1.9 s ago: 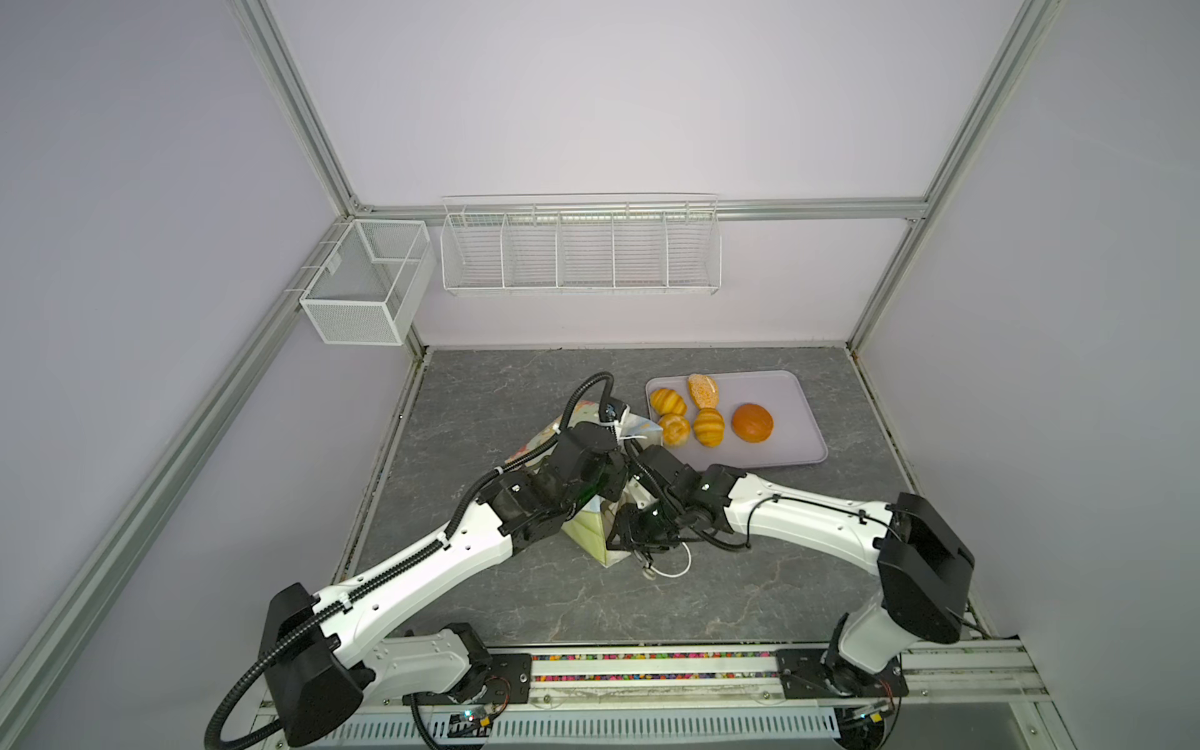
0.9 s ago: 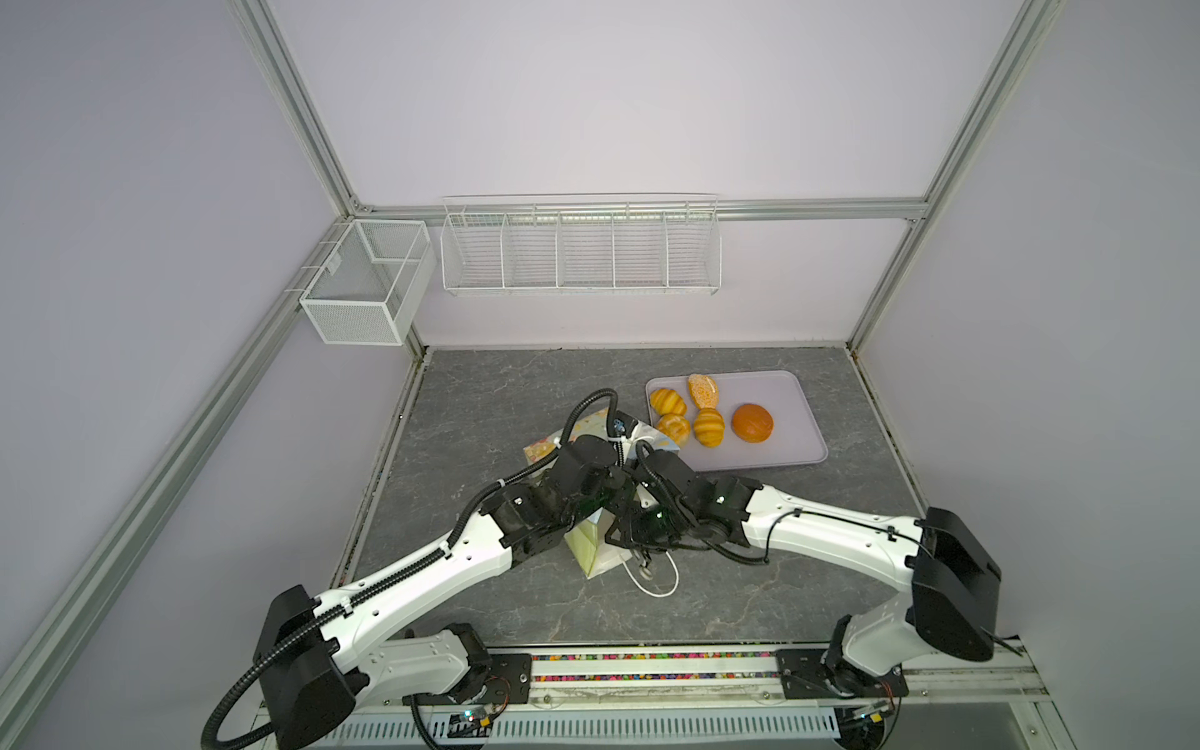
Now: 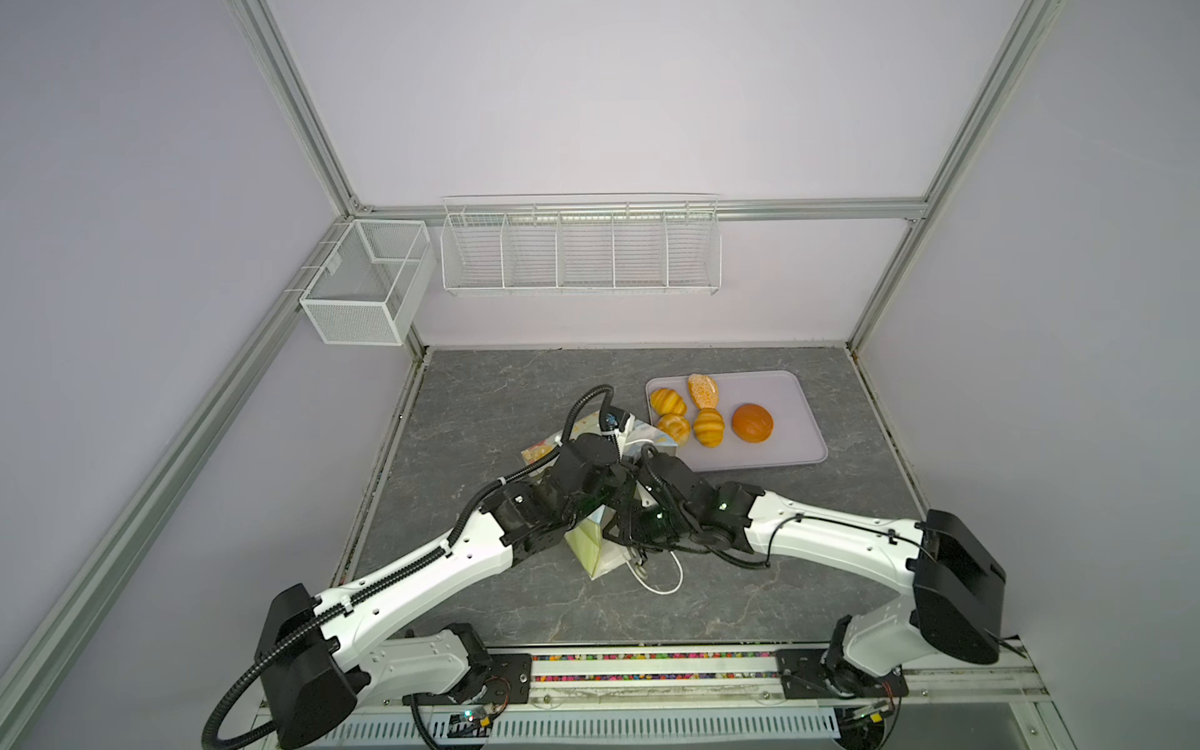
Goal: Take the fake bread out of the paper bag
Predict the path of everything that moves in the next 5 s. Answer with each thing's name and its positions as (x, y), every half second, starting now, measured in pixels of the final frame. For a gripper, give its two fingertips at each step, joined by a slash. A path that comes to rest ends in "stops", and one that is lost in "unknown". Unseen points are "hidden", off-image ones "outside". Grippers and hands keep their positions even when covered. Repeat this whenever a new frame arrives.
paper bag: (593, 487) (593, 484) (595, 483) (596, 482) (596, 480) (594, 477) (592, 474) (589, 473) (586, 471) (582, 465) (582, 462)
white slotted tongs: (619, 514) (617, 519) (617, 518) (616, 517) (615, 516) (616, 513) (618, 510) (632, 511) (646, 513) (658, 519) (663, 520)
robot's left gripper: (629, 460)/(632, 461) (625, 455)/(627, 456) (621, 453)/(623, 454) (622, 454)/(624, 455) (619, 443)/(621, 444) (615, 439)/(617, 439) (615, 437)/(617, 438) (626, 442)/(628, 444) (623, 453)/(625, 454) (611, 438)/(613, 439) (603, 440)/(605, 441)
robot's right gripper: (603, 536)/(617, 539) (600, 540)/(614, 544) (595, 537)/(612, 541) (599, 541)/(617, 546) (591, 537)/(609, 542) (593, 537)/(604, 539) (604, 538)/(613, 539) (625, 537)/(633, 537) (638, 535)/(646, 535) (652, 547)/(660, 546) (656, 551)/(663, 550)

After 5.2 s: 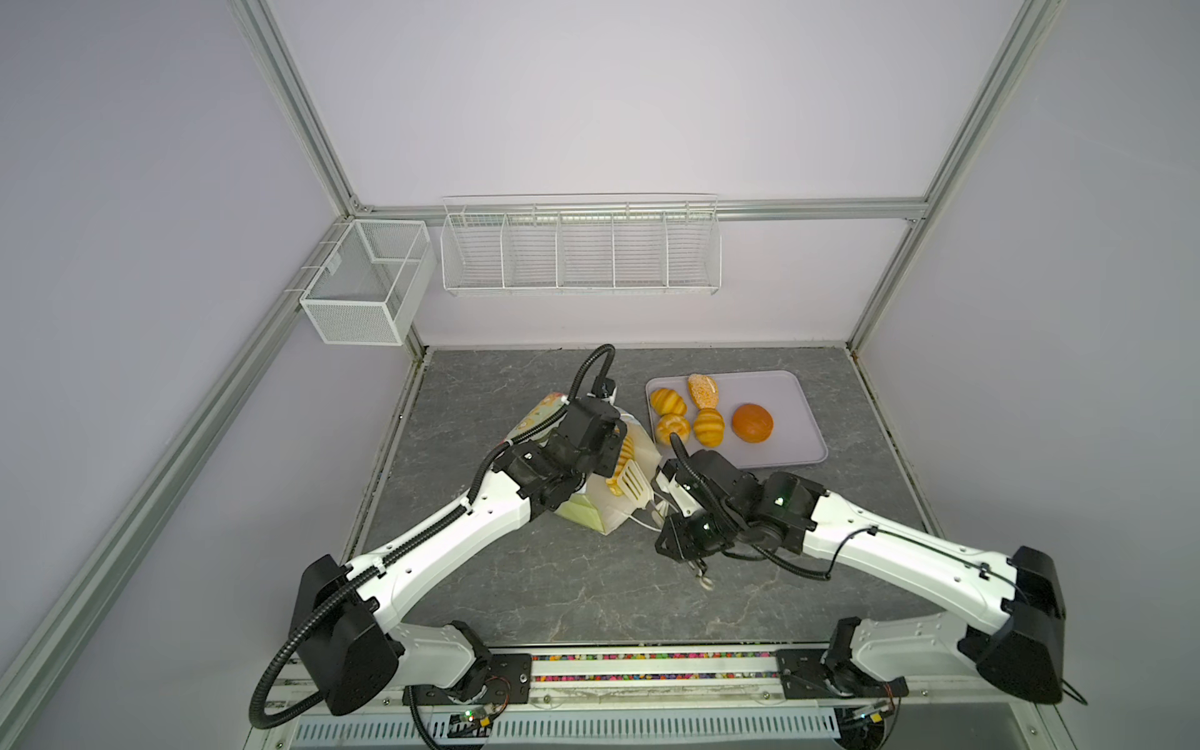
long striped bread: (619, 459) (623, 446) (635, 430) (637, 429) (623, 462) (611, 484) (613, 497) (621, 499) (626, 508) stops
white slotted tongs: (664, 519) (669, 516) (687, 497) (688, 494) (675, 509) (665, 517) (661, 516) (650, 527) (649, 538) stops
robot's left gripper: (599, 432)/(601, 433) (594, 419)/(596, 420) (599, 411)/(601, 411) (613, 402)/(615, 402) (617, 430)/(619, 431) (609, 441)/(611, 442) stops
robot's right gripper: (657, 548)/(665, 547) (662, 542)/(670, 540) (680, 522)/(687, 520) (686, 514)/(693, 512) (666, 545)/(674, 542) (655, 542)/(669, 538) (655, 543)/(675, 539) (640, 559)/(662, 552) (643, 575)/(665, 564) (653, 572)/(675, 559) (658, 570)/(670, 561)

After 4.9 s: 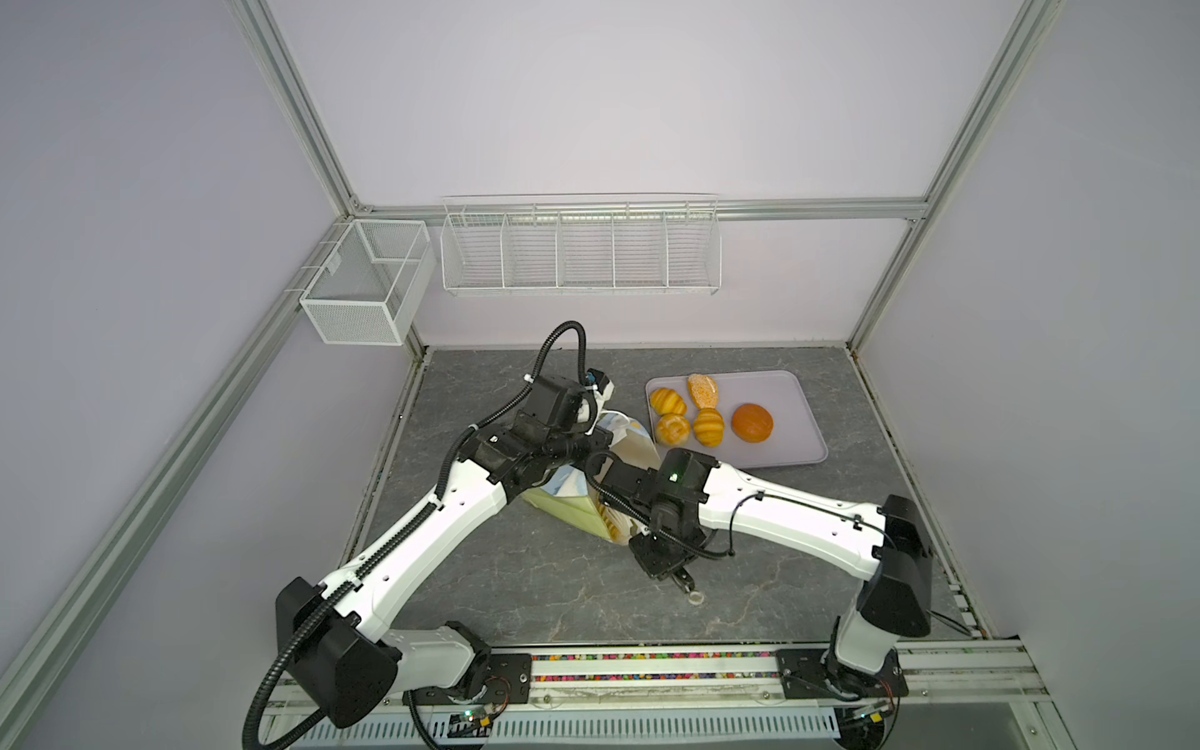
long striped bread: (617, 510) (621, 502) (628, 474) (652, 416) (761, 360) (755, 365) (749, 374) (745, 378) (735, 383) (731, 391) (732, 394)
white slotted tongs: (652, 540) (662, 529) (682, 516) (714, 472) (786, 409) (775, 395) (766, 391) (759, 395) (747, 404) stops
robot's left gripper: (606, 439)/(607, 440) (603, 436)/(605, 437) (593, 421)/(595, 421) (589, 411)/(592, 411) stops
robot's right gripper: (657, 572)/(670, 564) (666, 555)/(677, 548) (686, 542)/(696, 534) (718, 502)/(727, 495) (779, 433)/(789, 432) (769, 412)/(777, 413) (759, 415)/(767, 416) (749, 418)/(760, 420) (738, 430)/(748, 431) (734, 431)/(748, 432) (738, 427)/(757, 429)

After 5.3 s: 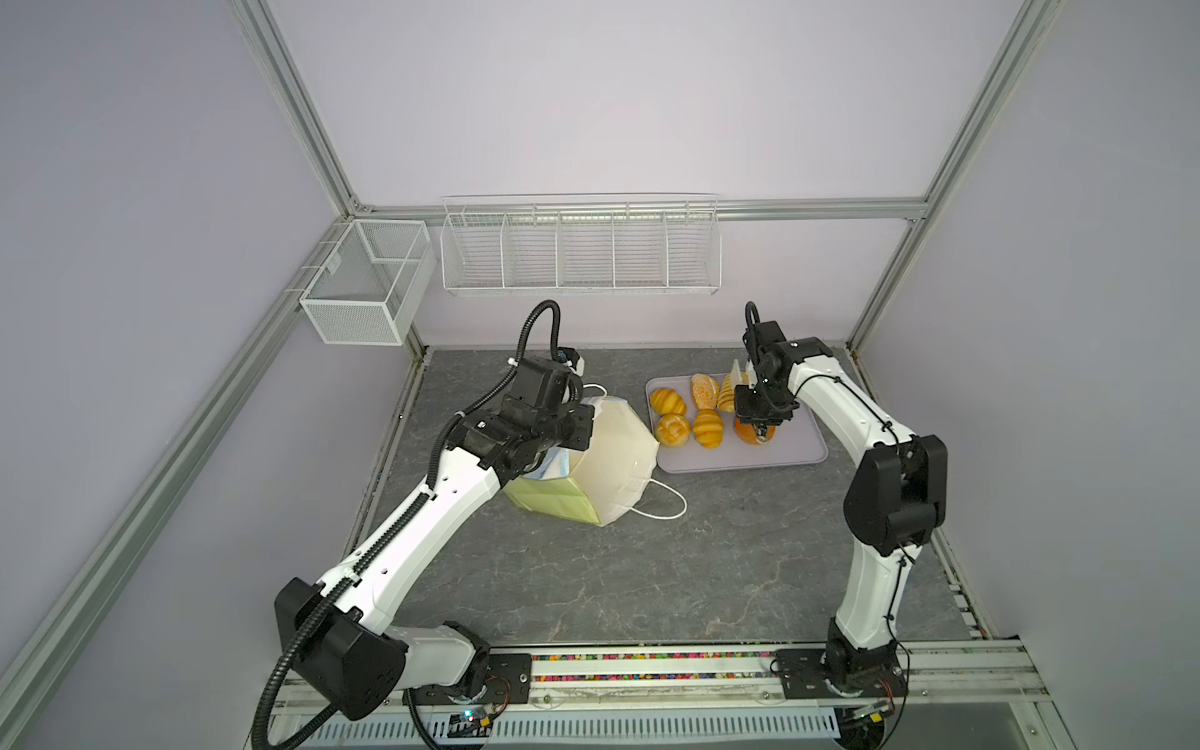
white slotted tongs: (752, 397) (764, 407) (777, 416) (779, 419) (773, 416) (718, 462) (671, 515) (635, 546) (622, 535) (623, 519) (630, 513)
robot's left gripper: (583, 417)/(585, 417) (583, 417)/(585, 417) (582, 417)/(585, 417) (581, 416)/(583, 416) (579, 418)/(581, 419) (580, 420)/(582, 421) (592, 432)/(594, 434) (597, 450)/(599, 451) (597, 453)/(599, 454) (592, 444)/(594, 445) (591, 443)/(593, 444)
robot's right gripper: (742, 421)/(757, 422) (760, 430)/(768, 432) (766, 440)/(773, 442) (770, 457)/(777, 459) (767, 442)/(775, 441) (725, 492)/(733, 489) (661, 556)/(668, 551) (618, 570)/(625, 566) (605, 556)/(616, 554) (610, 542)/(619, 540) (621, 531)/(629, 528)

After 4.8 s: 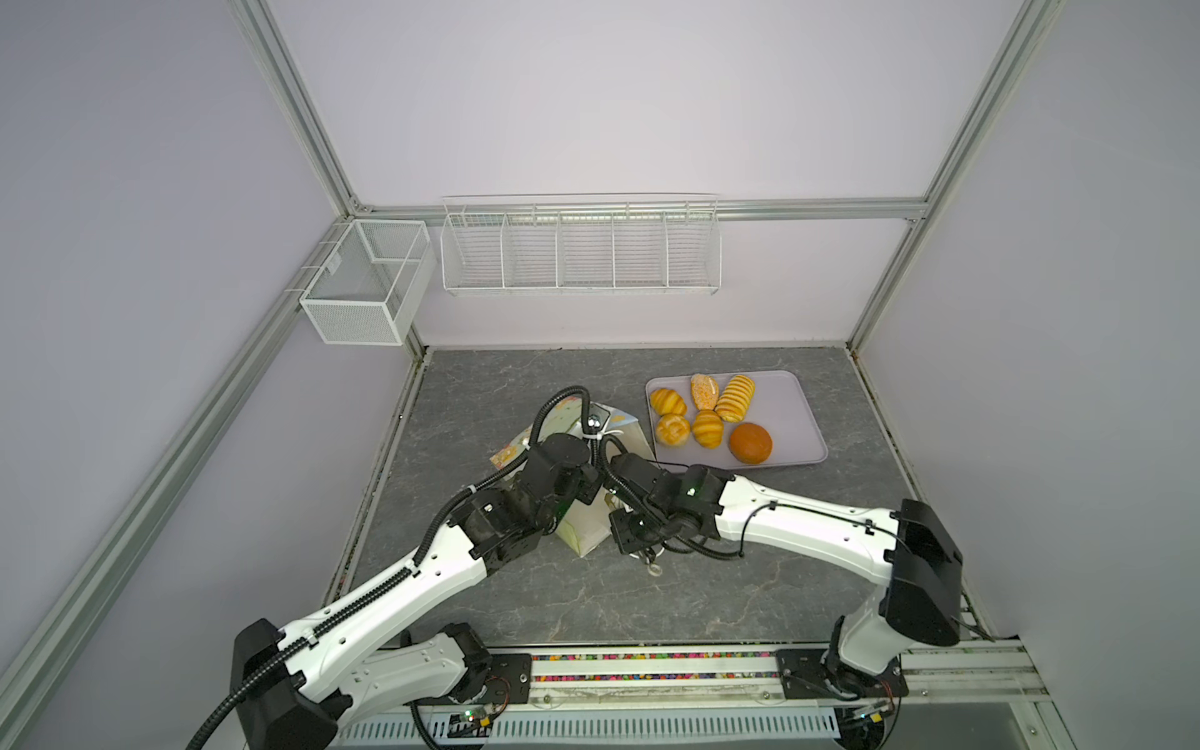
paper bag: (574, 476) (576, 478) (577, 481) (576, 482) (574, 484) (576, 484) (576, 480) (578, 476) (593, 472) stops
white slotted tongs: (626, 516) (636, 510) (627, 509) (612, 499) (598, 495) (602, 497) (596, 495) (594, 493) (598, 491) stops
robot's right gripper: (616, 537)/(624, 534) (625, 523)/(633, 519) (611, 536)/(619, 534) (587, 524)/(597, 524) (577, 521)/(592, 523) (583, 529)/(597, 532) (570, 524)/(589, 529) (568, 520)/(586, 526) (568, 513)/(586, 520) (579, 512)/(598, 516) (595, 512)/(603, 511)

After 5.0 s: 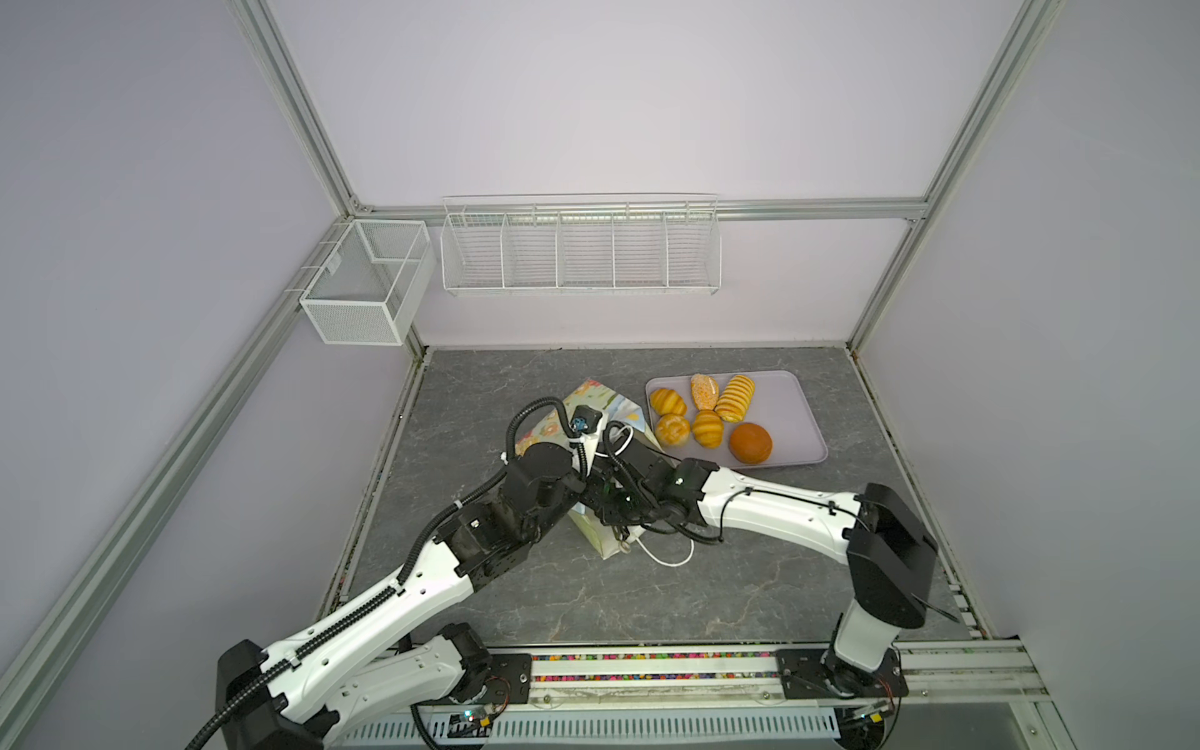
white slotted tongs: (607, 493) (628, 502) (635, 505) (629, 508) (624, 508) (618, 503) (619, 498) (630, 496) (642, 497) (660, 501) (671, 501)
robot's left gripper: (608, 446)/(610, 447) (618, 450)/(620, 451) (620, 449)/(622, 451) (621, 447)/(623, 449) (623, 449)/(625, 450) (625, 449)/(627, 450) (619, 444)/(621, 446) (622, 442)/(624, 444) (617, 440)/(619, 441) (597, 423)/(599, 424) (584, 409)/(586, 409)
robot's right gripper: (595, 512)/(603, 511) (613, 511)/(621, 510) (625, 520)/(637, 520) (609, 518)/(625, 520) (606, 529)/(623, 532) (601, 527)/(619, 531) (595, 526)/(608, 529) (610, 517)/(618, 519) (631, 521)/(639, 522) (653, 530)/(661, 530) (661, 527)/(668, 526)

